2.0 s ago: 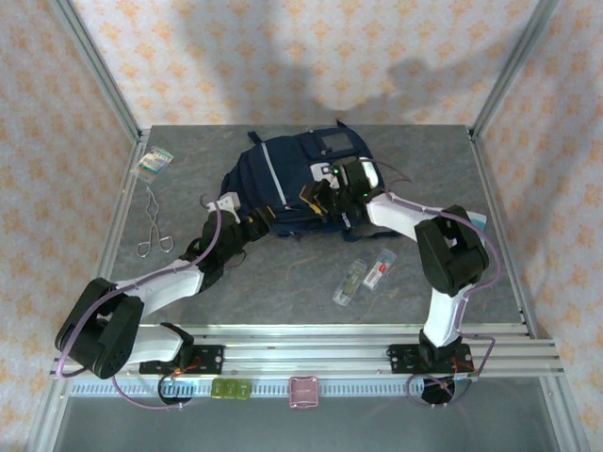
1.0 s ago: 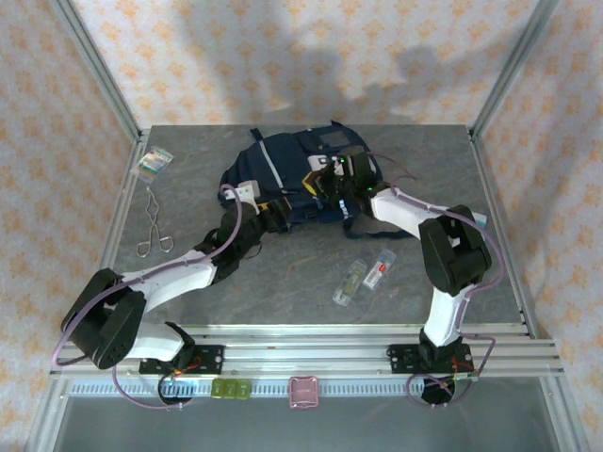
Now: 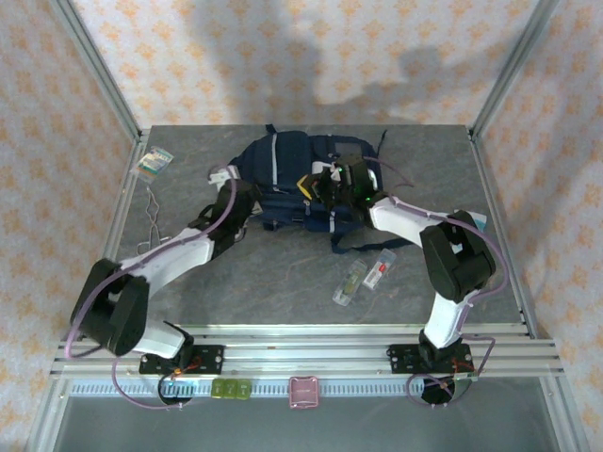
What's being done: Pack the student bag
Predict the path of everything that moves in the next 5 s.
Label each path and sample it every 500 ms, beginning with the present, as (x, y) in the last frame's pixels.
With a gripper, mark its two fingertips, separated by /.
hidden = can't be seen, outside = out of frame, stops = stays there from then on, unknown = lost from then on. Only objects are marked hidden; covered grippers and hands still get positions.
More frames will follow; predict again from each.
robot's left gripper: (242, 194)/(253, 190) (265, 189)/(284, 184) (274, 185)/(284, 183) (272, 184)/(289, 182) (272, 194)/(273, 194) (260, 189)/(270, 189) (259, 201)/(273, 200) (259, 200)/(274, 199) (257, 202)/(273, 200) (238, 193)/(258, 189) (273, 201)/(292, 200)
robot's right gripper: (300, 185)/(300, 185) (297, 181)/(297, 181) (297, 180)/(297, 180) (297, 179)/(297, 179) (286, 154)/(286, 154) (294, 159)/(300, 166) (296, 172)/(305, 179) (303, 180)/(311, 186) (294, 173)/(299, 176) (307, 180)/(307, 180) (314, 182)/(314, 182)

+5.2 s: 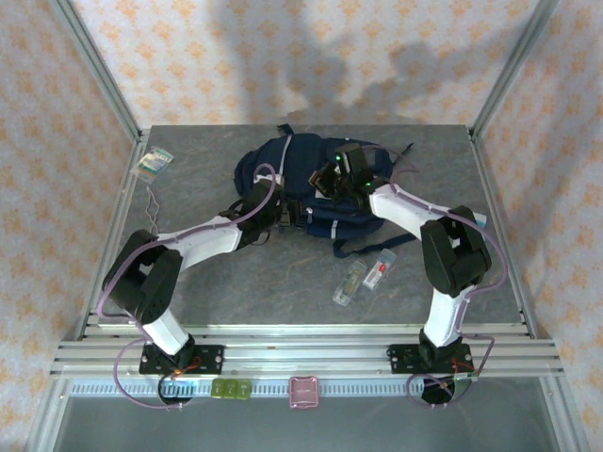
robot's left gripper: (275, 207)/(295, 207) (272, 200)/(293, 199) (266, 198)/(279, 196) (241, 196)/(259, 191) (259, 192)/(277, 191) (273, 194)/(273, 194) (272, 192)/(280, 192) (275, 193)/(275, 193) (287, 205)/(287, 205) (279, 208)/(279, 208) (267, 203)/(267, 203)
robot's right gripper: (312, 181)/(312, 181) (312, 181)/(312, 181) (311, 183)/(311, 183) (311, 182)/(311, 182) (311, 182)/(311, 182) (311, 183)/(311, 183) (311, 182)/(311, 182) (311, 183)/(312, 184) (303, 193)/(312, 202) (310, 202)/(310, 202) (316, 204)/(316, 204)

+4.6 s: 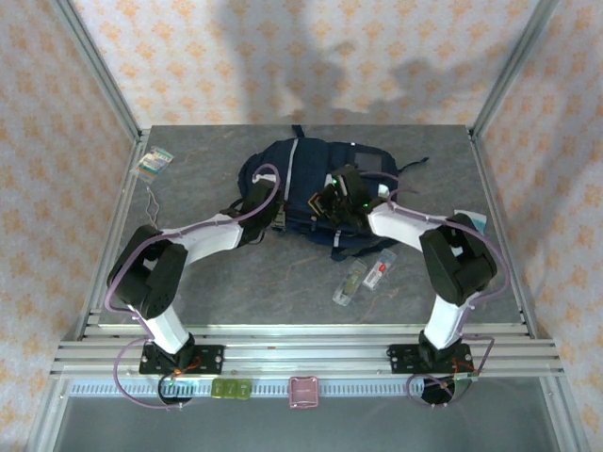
navy blue backpack: (320, 192) (311, 187) (301, 183) (293, 179) (291, 179) (292, 179) (292, 180) (298, 182) (308, 183) (314, 179) (314, 179)
robot's left gripper: (274, 206)/(274, 206) (268, 204)/(268, 204) (273, 230)/(273, 230) (261, 215)/(261, 215) (261, 219)/(261, 219) (262, 220)/(262, 220) (259, 220)/(259, 220) (225, 208)/(225, 208) (234, 197)/(243, 196) (263, 201)/(280, 204) (271, 195)/(281, 199)
robot's right gripper: (314, 203)/(314, 203) (316, 203)/(316, 203) (310, 195)/(310, 195) (314, 186)/(314, 186) (318, 191)/(328, 201) (284, 205)/(292, 215) (284, 208)/(285, 209) (300, 213)/(300, 213) (314, 205)/(314, 205) (318, 196)/(318, 196) (318, 196)/(318, 196)

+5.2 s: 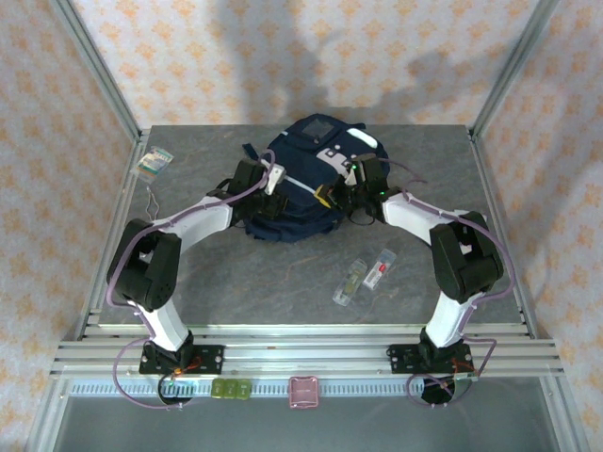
navy blue backpack: (314, 179) (316, 177) (314, 179) (310, 180) (300, 181) stops
robot's left gripper: (272, 196)/(281, 200) (267, 194)/(267, 194) (249, 180)/(249, 180) (245, 183)/(245, 183) (257, 211)/(257, 211) (229, 204)/(247, 204) (274, 186)/(293, 198) (292, 185)/(300, 194) (293, 182)/(295, 184) (295, 164)/(295, 164) (292, 159)/(293, 160)
robot's right gripper: (318, 196)/(318, 196) (318, 195)/(318, 196) (318, 197)/(318, 197) (316, 192)/(316, 192) (335, 181)/(335, 181) (336, 180)/(336, 180) (335, 179)/(335, 179) (334, 179)/(334, 179) (334, 177)/(335, 180) (363, 165)/(379, 177) (380, 251)/(399, 263)

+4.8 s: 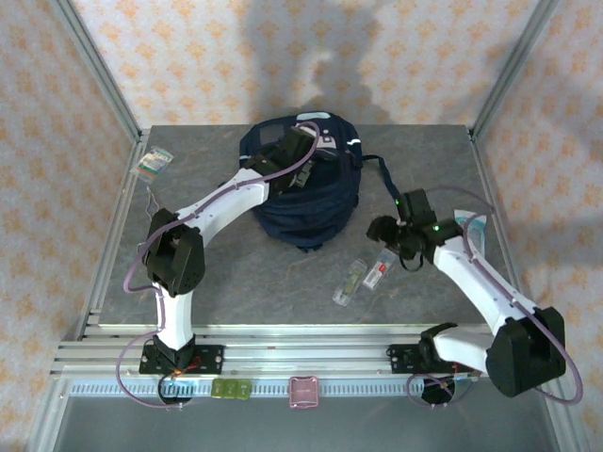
clear case with red label: (380, 269) (380, 269) (382, 261) (343, 202) (317, 177) hidden hidden hidden hidden hidden hidden
clear case with green contents: (350, 282) (350, 282) (350, 282) (350, 282) (350, 282) (350, 282) (350, 282) (350, 282) (352, 283) (353, 275) (347, 254)
robot's right gripper: (373, 232)/(392, 243) (375, 260)/(393, 273) (382, 262)/(388, 267) (351, 193)/(356, 198) (313, 169)/(318, 177) (307, 163)/(311, 171) (315, 179)/(326, 191) (356, 249)/(374, 260) (342, 278)/(363, 288) (346, 275)/(354, 279) (334, 200)/(344, 207)

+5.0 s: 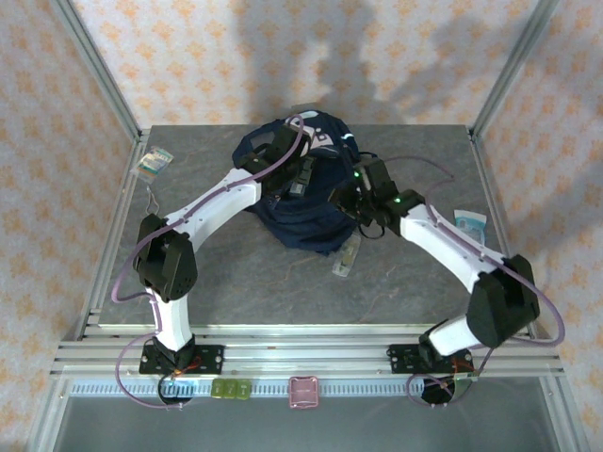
clear case with green contents: (347, 254) (347, 254) (350, 255) (360, 231) (342, 206) hidden hidden hidden hidden hidden hidden
robot's left gripper: (302, 162)/(302, 162) (301, 163)/(301, 163) (301, 163)/(301, 163) (301, 163)/(301, 163) (302, 164)/(302, 164) (302, 162)/(302, 162) (302, 163)/(303, 163) (314, 170)/(315, 170) (292, 171)/(311, 170) (262, 204)/(279, 197) (279, 201)/(283, 199)
robot's right gripper: (334, 201)/(344, 207) (339, 252)/(361, 260) (340, 264)/(357, 270) (366, 258)/(374, 262) (325, 208)/(332, 211) (306, 175)/(319, 186) (305, 176)/(306, 177) (323, 196)/(332, 202) (338, 212)/(347, 217) (329, 217)/(339, 221) (324, 223)/(333, 226)

